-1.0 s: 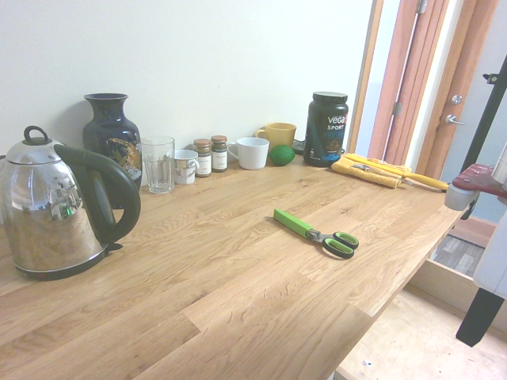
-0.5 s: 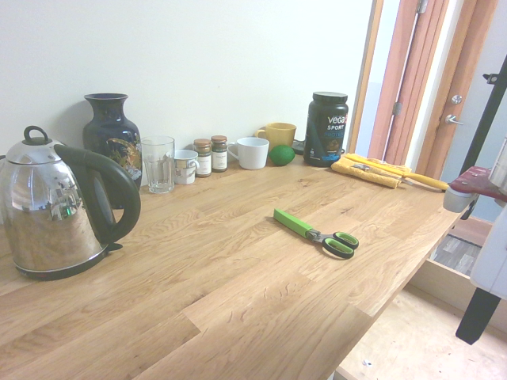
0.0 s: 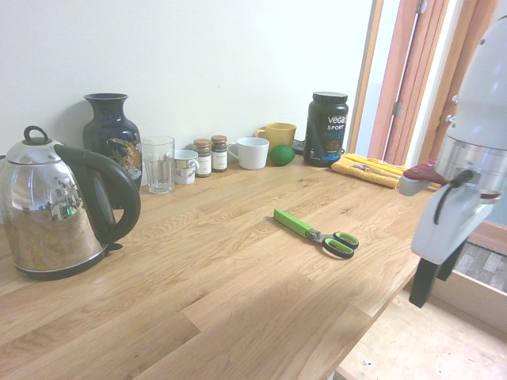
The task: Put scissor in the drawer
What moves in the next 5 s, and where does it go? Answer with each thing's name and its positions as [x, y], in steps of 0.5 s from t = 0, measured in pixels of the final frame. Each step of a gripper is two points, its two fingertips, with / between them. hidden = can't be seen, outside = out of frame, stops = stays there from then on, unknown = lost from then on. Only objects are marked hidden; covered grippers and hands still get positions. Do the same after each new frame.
green and black scissors: [316, 234] [316, 234] [316, 234] [316, 234] [316, 234] [316, 234] [316, 235] [319, 236] [325, 227] [329, 212] [337, 193]
robot gripper with black fingers: [415, 306]/[441, 279] [371, 269]/[398, 249] [330, 253]/[358, 237] [309, 247]/[338, 232] [292, 242]/[322, 229] [292, 241]/[322, 228] [298, 240]/[320, 231] [308, 242]/[319, 237] [311, 232]/[322, 228] [314, 216]/[324, 212] [321, 199]/[331, 195]

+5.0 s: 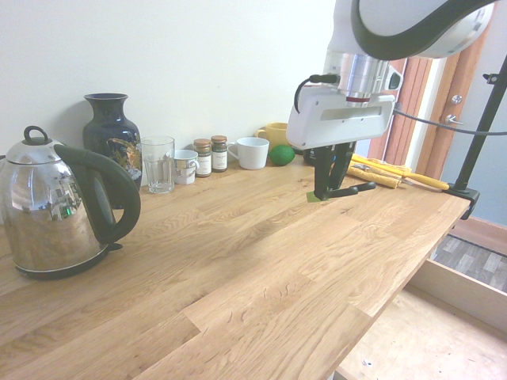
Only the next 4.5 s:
green and black scissors: [337, 193] [407, 205] [466, 242] [493, 276] [502, 305] [485, 335] [467, 353] [458, 358] [449, 363] [441, 367]
robot gripper with black fingers: [321, 199]/[331, 195] [389, 212]/[401, 207] [448, 249]/[458, 243] [482, 284]/[492, 276] [494, 314]/[503, 306] [475, 343]/[484, 336] [457, 360]/[466, 352] [450, 367]/[458, 359] [442, 374]/[451, 366] [436, 378]/[444, 371]

